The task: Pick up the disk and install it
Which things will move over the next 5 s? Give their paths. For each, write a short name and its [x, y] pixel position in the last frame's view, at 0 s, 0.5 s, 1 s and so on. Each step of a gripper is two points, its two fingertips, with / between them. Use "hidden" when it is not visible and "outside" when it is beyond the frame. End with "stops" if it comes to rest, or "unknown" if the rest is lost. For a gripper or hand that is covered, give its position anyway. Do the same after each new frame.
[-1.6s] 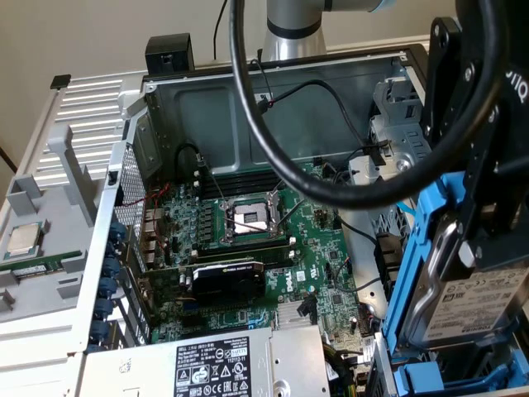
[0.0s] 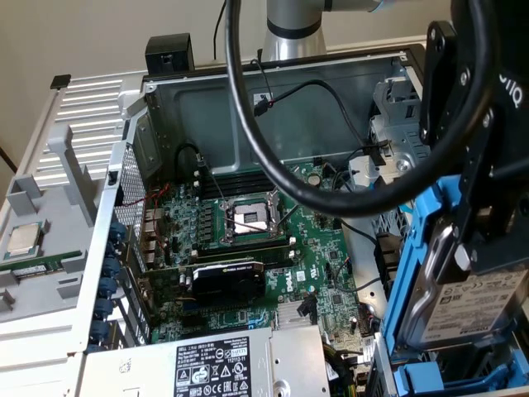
hard disk in blue caddy: [464, 271] [463, 272] [462, 273] [461, 274] [460, 275] [456, 288] [451, 308] [446, 329] [440, 349] [438, 357] [438, 357]
black two-finger gripper: [453, 279]/[438, 236] [452, 280]/[437, 237] [451, 281]/[436, 238] [450, 282]/[435, 239] [449, 283]/[434, 240] [449, 285]/[433, 238] [450, 288]/[431, 234] [450, 291]/[429, 230] [451, 293]/[427, 226] stops

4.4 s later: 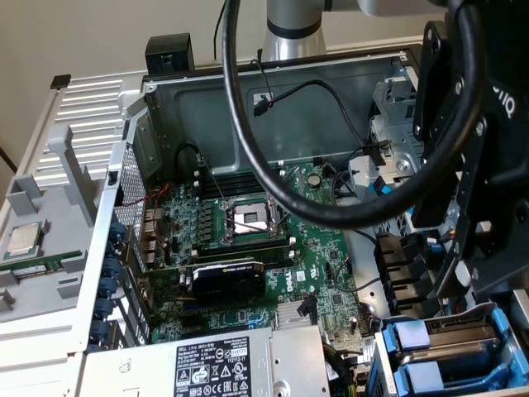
black two-finger gripper: [451, 294]/[427, 224] [451, 294]/[427, 224] [453, 290]/[429, 222] [455, 284]/[431, 215] [456, 276]/[432, 203] [458, 267]/[432, 191] [459, 259]/[433, 179] [461, 251]/[433, 170] [464, 244]/[434, 161] [468, 245]/[438, 163] [472, 248]/[443, 167]

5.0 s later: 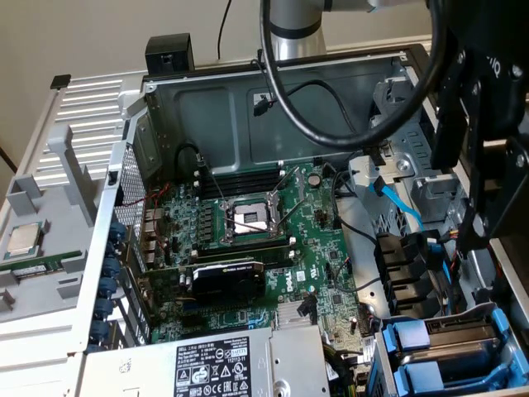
black two-finger gripper: [472, 248]/[443, 167] [477, 242]/[449, 163] [483, 235]/[455, 159] [485, 235]/[459, 160] [485, 240]/[461, 165] [487, 245]/[465, 169] [488, 250]/[467, 175] [488, 256]/[468, 182] [488, 263]/[469, 188] [488, 269]/[470, 194] [483, 269]/[466, 197]

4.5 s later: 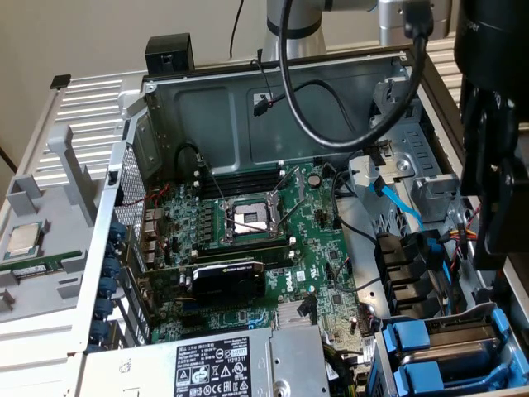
black two-finger gripper: [488, 269]/[470, 194] [483, 269]/[466, 197] [477, 268]/[461, 199] [472, 268]/[457, 202] [468, 269]/[454, 207] [466, 273]/[453, 217] [464, 276]/[453, 227] [460, 276]/[451, 232] [454, 273]/[447, 234] [449, 270]/[444, 236] [442, 268]/[439, 233]

